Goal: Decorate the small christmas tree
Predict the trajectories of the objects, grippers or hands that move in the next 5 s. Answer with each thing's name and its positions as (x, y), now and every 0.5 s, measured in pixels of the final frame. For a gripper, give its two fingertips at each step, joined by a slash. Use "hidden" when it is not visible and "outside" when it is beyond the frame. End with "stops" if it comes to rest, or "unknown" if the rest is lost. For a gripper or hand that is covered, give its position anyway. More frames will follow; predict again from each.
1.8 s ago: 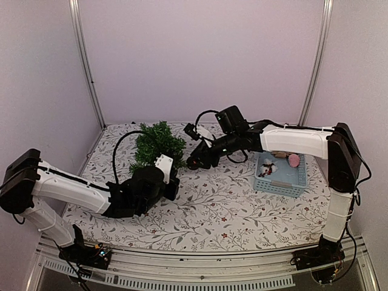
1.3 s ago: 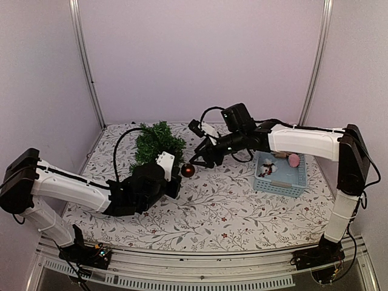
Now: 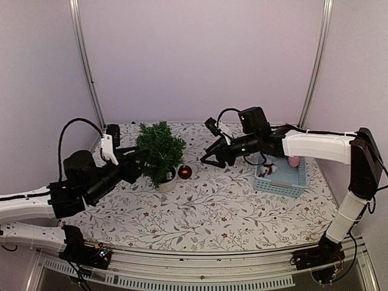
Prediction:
small potted christmas tree: (159, 156) (159, 156) (159, 156) (160, 155) (165, 153) (169, 151) (175, 149) (180, 146) stops
shiny red ball ornament: (185, 172) (184, 172) (184, 172) (184, 171) (190, 166) (196, 162) (201, 155) (206, 148) stops
robot's left gripper: (140, 149)/(149, 151) (114, 162)/(119, 159) (131, 177)/(134, 174) (144, 180)/(146, 178) (151, 182)/(154, 181) (159, 180)/(162, 179) (170, 176)/(173, 175) (180, 175)/(181, 174) (171, 178)/(174, 176) (160, 174)/(165, 171) (151, 167)/(157, 165)
robot's right gripper: (202, 160)/(207, 152) (209, 169)/(214, 163) (212, 172)/(217, 166) (214, 170)/(219, 165) (214, 170)/(219, 165) (215, 169)/(221, 164) (217, 167)/(222, 162) (220, 166)/(225, 161) (238, 151)/(244, 148) (269, 147)/(280, 144) (281, 161)/(292, 157)

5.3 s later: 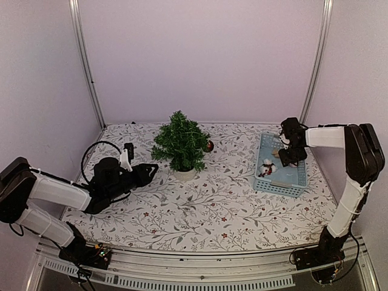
pink pom-pom ornament: (293, 160) hidden hidden (285, 142) (271, 128) (241, 124) (214, 129) (200, 134) stops
robot's left gripper: (151, 168)/(157, 166) (150, 168)/(157, 166) (150, 167)/(156, 165) (148, 167)/(155, 165) (145, 161)/(152, 161) (156, 167)/(163, 173) (178, 178)/(185, 188) (186, 168)/(192, 176) (189, 166)/(194, 172) (193, 165)/(195, 166) (180, 164)/(180, 164)
robot's right gripper: (285, 161)/(297, 157) (287, 162)/(297, 158) (292, 155)/(292, 155) (289, 147)/(289, 147) (281, 127)/(281, 127) (246, 129)/(246, 129) (217, 137)/(217, 137) (205, 139)/(205, 139) stops

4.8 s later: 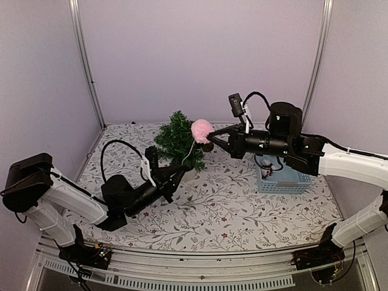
pink pom-pom ornament: (202, 131) (195, 144) (186, 157) (187, 160) stops
robot's left gripper: (186, 167)/(186, 167) (161, 158)/(161, 158) (157, 166)/(157, 166) (158, 167)/(158, 167) (164, 176)/(164, 176) (178, 176)/(178, 176) (182, 174)/(182, 174) (176, 164)/(176, 164) (173, 160)/(173, 160) (169, 157)/(170, 157) (163, 167)/(163, 167)
robot's right gripper: (208, 137)/(208, 137) (202, 148)/(202, 148) (192, 161)/(192, 161) (193, 166)/(193, 166) stops

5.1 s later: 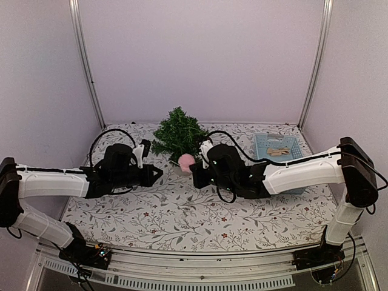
robot's left gripper: (161, 172)/(162, 172) (148, 183)/(154, 185) (154, 173)/(159, 176) (165, 173)/(168, 176) (170, 175)/(172, 176) (169, 173)/(171, 174) (169, 172)/(172, 174) (170, 163)/(173, 165) (167, 175)/(168, 176) (163, 169)/(168, 174) (164, 155)/(167, 156)

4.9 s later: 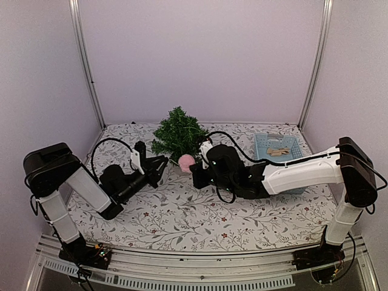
robot's left gripper: (164, 157)/(167, 159) (161, 164)/(166, 166) (163, 164)/(168, 167) (165, 158)/(166, 159) (162, 168)/(164, 169) (162, 178)/(167, 181) (165, 170)/(170, 173) (167, 169)/(172, 172) (167, 168)/(172, 170) (168, 170)/(168, 170) (173, 162)/(173, 162)

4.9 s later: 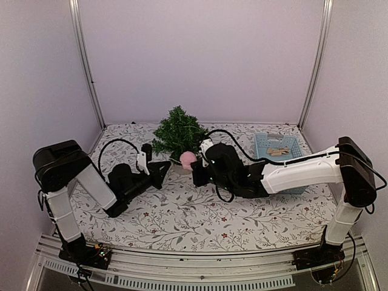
pink pom-pom ornament: (189, 160) (192, 158) (192, 158) (192, 159) (193, 159) (193, 159) (195, 160) (196, 161) (175, 172) (183, 176) (176, 179)
robot's left gripper: (170, 163)/(170, 163) (175, 172)/(175, 172) (180, 177)/(180, 177) (187, 164)/(187, 164) (181, 159)/(181, 159) (177, 157)/(178, 157) (169, 157)/(169, 157) (165, 159)/(165, 159) (168, 160)/(168, 160) (171, 162)/(171, 162) (172, 161)/(174, 162)
robot's right gripper: (193, 164)/(193, 164) (196, 162)/(196, 162) (196, 162)/(196, 162) (196, 163)/(196, 163) (197, 163)/(197, 163) (197, 163)/(197, 163) (198, 164)/(198, 164) (200, 165)/(200, 165) (196, 169)/(203, 168) (197, 168)/(208, 165) (199, 167)/(212, 163)

